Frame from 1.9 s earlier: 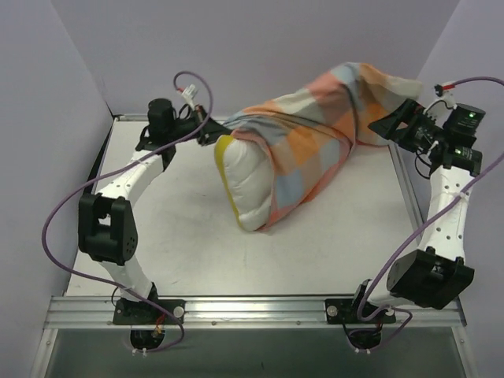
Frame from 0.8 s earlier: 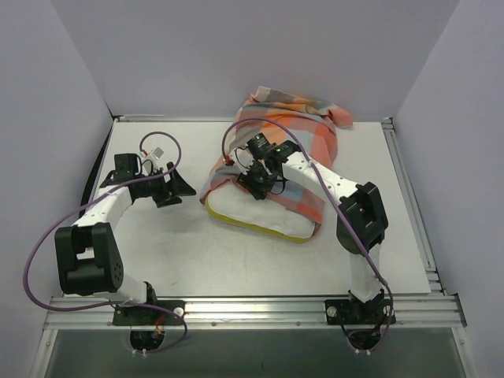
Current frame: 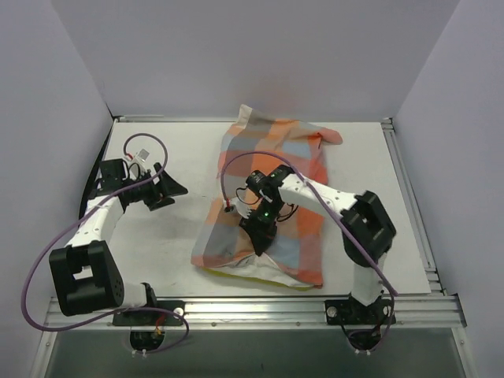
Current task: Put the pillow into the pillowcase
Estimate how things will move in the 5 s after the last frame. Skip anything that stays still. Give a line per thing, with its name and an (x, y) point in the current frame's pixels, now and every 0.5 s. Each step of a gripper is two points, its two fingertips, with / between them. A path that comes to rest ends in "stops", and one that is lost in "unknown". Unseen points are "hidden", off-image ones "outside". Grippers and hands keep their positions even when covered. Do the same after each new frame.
white pillow with yellow edge: (263, 227) (263, 207) (262, 188) (262, 172) stops
orange and blue checkered pillowcase: (269, 197) (266, 184) (264, 171) (261, 161) stops
robot's left gripper: (175, 199)/(187, 189) (186, 205)/(198, 222) (210, 239)/(213, 261) (196, 213)/(207, 236) (187, 208)/(204, 228) (184, 206)/(200, 225) (184, 209)/(198, 230) (187, 212)/(199, 234) (197, 211)/(208, 232) (197, 201)/(209, 216) (196, 196)/(209, 214)
robot's right gripper: (258, 253)/(259, 253) (295, 254)/(302, 231) (305, 253)/(311, 240) (324, 228)/(344, 208) (329, 228)/(343, 213) (327, 215)/(337, 200) (322, 218)/(329, 202) (321, 211)/(321, 209) stops

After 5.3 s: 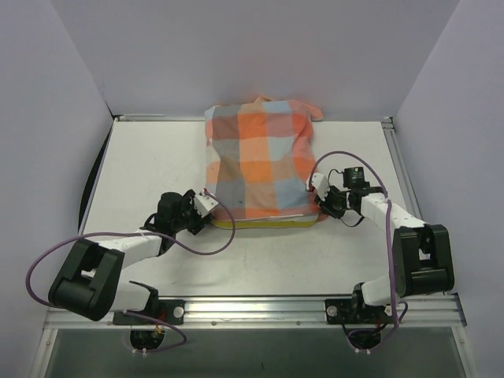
white pillow with yellow edge: (262, 172) (264, 164) (274, 119) (276, 130) hidden hidden hidden hidden hidden hidden hidden
orange and blue checkered pillowcase: (261, 161) (263, 152) (274, 128) (273, 146) (265, 111) (270, 111) (261, 113) (254, 149) (254, 112) (253, 118) (264, 191)
robot's left gripper: (195, 204)/(207, 218) (206, 184)/(206, 184) (176, 76)/(176, 76) (171, 47)/(171, 47) outside outside outside outside outside (150, 87)/(150, 87) (204, 220)/(204, 220)
robot's right gripper: (324, 211)/(324, 209) (328, 198)/(330, 197) (390, 91)/(393, 89) (402, 62)/(406, 60) (418, 35)/(421, 34) (424, 39)/(428, 38) (495, 40)/(502, 36) (432, 19)/(437, 17) (376, 13)/(378, 12) (358, 104)/(361, 102) (356, 199)/(357, 197)

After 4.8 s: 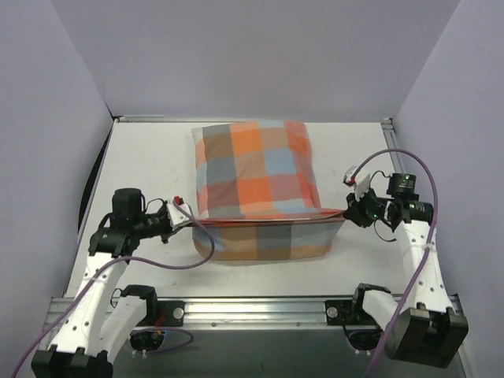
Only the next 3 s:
orange and blue checkered pillowcase: (260, 191) (273, 189) (289, 209) (292, 215) (281, 201) (273, 197) (268, 197)
robot's left gripper: (192, 221)/(192, 221) (243, 257)/(243, 257) (264, 230)/(256, 260) (228, 134)/(243, 147) (204, 163)/(212, 170) (169, 183)/(188, 193) (180, 186)/(201, 194)
robot's right gripper: (346, 213)/(347, 211) (378, 190)/(379, 188) (418, 242)/(426, 221) (340, 217)/(347, 207) (328, 199)/(339, 195) (325, 178)/(343, 167) (340, 208)/(363, 206)

